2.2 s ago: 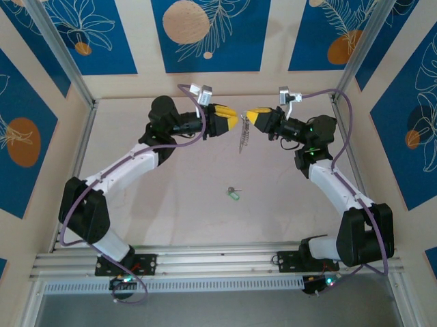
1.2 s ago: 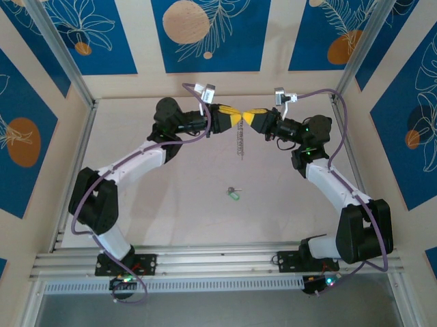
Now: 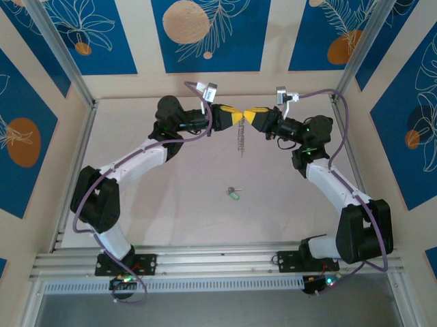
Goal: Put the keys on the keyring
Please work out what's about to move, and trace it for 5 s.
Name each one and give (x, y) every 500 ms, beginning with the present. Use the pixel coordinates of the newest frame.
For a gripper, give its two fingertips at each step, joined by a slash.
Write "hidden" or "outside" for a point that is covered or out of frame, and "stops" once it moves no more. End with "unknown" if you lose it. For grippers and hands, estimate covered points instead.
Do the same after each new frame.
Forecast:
metal keyring holder with rings: (241, 136) (236, 140) (230, 144) (223, 145) (212, 141) (207, 141) (206, 140) (195, 137) (189, 136) (192, 137) (194, 139)
robot's left gripper: (243, 116)/(243, 116) (245, 117)/(245, 117) (236, 124)/(236, 124) (219, 126)/(219, 126) (205, 124)/(205, 124) (201, 122)/(201, 122) (201, 122)/(201, 123) (189, 120)/(189, 120) (183, 119)/(183, 119) stops
robot's right gripper: (245, 112)/(245, 112) (247, 113)/(248, 110) (269, 121)/(273, 119) (240, 168)/(248, 171) (226, 189)/(235, 191) (223, 192)/(231, 194) (235, 180)/(243, 183) (228, 184)/(237, 185) (226, 183)/(233, 184) (231, 183)/(233, 184) (240, 184)/(240, 184)

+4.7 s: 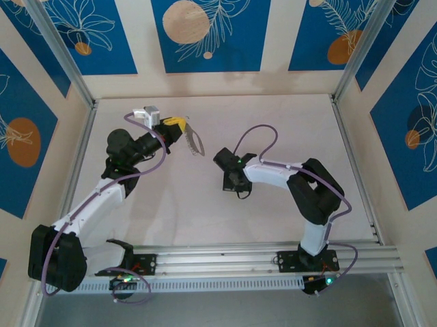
robot's right gripper: (236, 186)/(236, 186) (234, 183)/(240, 183) (229, 183)/(239, 180) (228, 183)/(238, 182) (231, 197)/(240, 196) (231, 186)/(240, 185) (231, 190)/(239, 188) (229, 189)/(235, 188) (233, 188)/(237, 188) stops

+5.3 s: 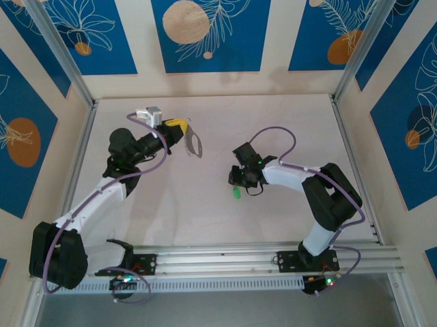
metal keyring holder with rings: (193, 139) (193, 139) (193, 139) (192, 138) (193, 139) (194, 140) (208, 145) (219, 152) (228, 157) (233, 161) (234, 162)
key with green tag: (236, 190) (236, 190) (236, 190) (236, 191) (238, 184) (240, 173) (249, 153) (249, 152) (245, 152) (240, 151) (237, 150)
robot's left gripper: (185, 122)/(185, 122) (185, 121)/(185, 122) (185, 122)/(185, 122) (185, 121)/(185, 122) (185, 121)/(185, 121) (186, 122)/(186, 122) (202, 128)/(202, 128) (221, 136)/(221, 136) (229, 142)/(229, 142) (234, 147)/(234, 147) (235, 147)/(235, 147)
robot's right gripper: (232, 180)/(238, 181) (231, 182)/(236, 182) (231, 184)/(236, 184) (233, 184)/(237, 184) (234, 184)/(235, 184) (240, 171)/(240, 171) (252, 144)/(252, 144) (251, 143)/(251, 143) (248, 143)/(248, 142) (240, 144)/(240, 144) (238, 143)/(238, 143)

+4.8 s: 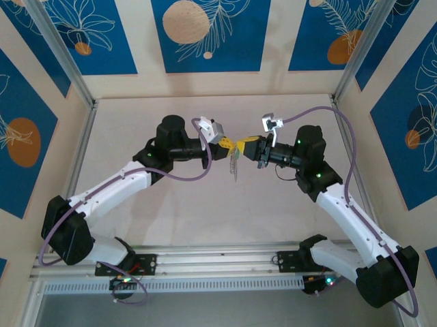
metal keyring holder with rings: (234, 162) (234, 163) (234, 161) (234, 161) (234, 162) (234, 161) (234, 159) (234, 158) (236, 159) (239, 160) (237, 151)
key with green tag: (237, 151) (236, 149) (238, 148) (240, 149) (239, 150) (238, 150) (237, 151) (237, 151) (241, 153) (246, 154) (246, 145)
robot's left gripper: (235, 147)/(235, 147) (235, 147)/(235, 147) (235, 148)/(235, 148) (234, 143)/(234, 144) (234, 144)/(234, 144) (234, 144)/(234, 144) (235, 141)/(235, 141) (236, 141)/(236, 141) (236, 138)/(236, 138) (228, 128)/(235, 140) (219, 119)/(226, 133)
robot's right gripper: (237, 143)/(237, 143) (237, 143)/(237, 143) (237, 141)/(238, 141) (241, 142)/(241, 142) (241, 144)/(242, 143) (246, 146)/(249, 142) (240, 146)/(242, 140) (236, 144)/(238, 139) (236, 141)/(236, 141) (241, 142)/(241, 142) (241, 132)/(242, 132)

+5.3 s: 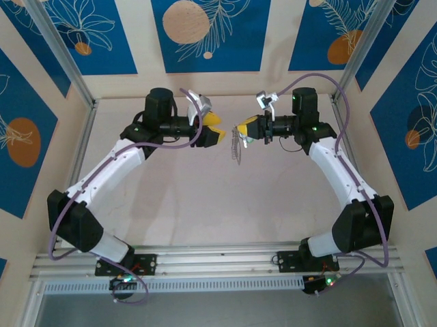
metal keyring holder with rings: (236, 145) (235, 146) (227, 145) (229, 144) (229, 144) (228, 145) (230, 145) (231, 142) stops
key with green tag: (246, 139) (244, 138) (240, 140) (240, 139) (240, 139) (238, 138) (235, 135) stops
robot's left gripper: (220, 122)/(225, 133) (225, 120)/(227, 131) (228, 121)/(229, 130) (230, 125)/(230, 126) (229, 126)/(229, 128) (230, 128)/(230, 128) (231, 129)/(231, 129) (230, 121)/(230, 121) (233, 123)/(233, 123) stops
robot's right gripper: (239, 128)/(239, 127) (236, 127)/(236, 127) (231, 128)/(231, 128) (231, 129)/(231, 128) (231, 128)/(231, 128) (231, 128)/(231, 128) (245, 129)/(247, 124) (248, 134)/(251, 130) (242, 128)/(245, 124) (242, 126)/(244, 123) (240, 126)/(240, 125)

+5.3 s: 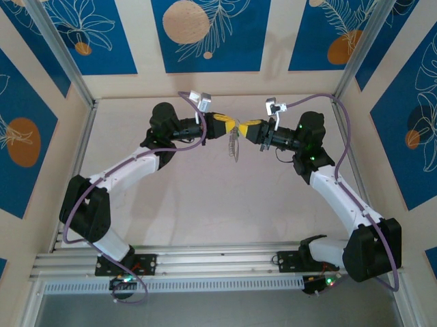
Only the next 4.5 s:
metal keyring holder with rings: (234, 142) (236, 141) (235, 141) (231, 141) (230, 141) (232, 141) (238, 138) (238, 137) (236, 138) (241, 136)
key with green tag: (236, 131) (238, 131) (238, 132) (237, 133) (238, 132) (241, 130) stops
robot's left gripper: (235, 123)/(235, 123) (235, 123)/(235, 123) (236, 123)/(236, 123) (237, 123)/(237, 123) (237, 122)/(237, 123) (237, 121)/(237, 121) (240, 119)/(240, 119) stops
robot's right gripper: (240, 126)/(240, 126) (238, 136)/(240, 132) (252, 127)/(254, 124) (240, 128)/(242, 126) (242, 138)/(245, 136) (256, 133)/(259, 131) (252, 117)/(255, 113) (248, 114)/(250, 110) (245, 115)/(247, 112) (244, 116)/(244, 115)

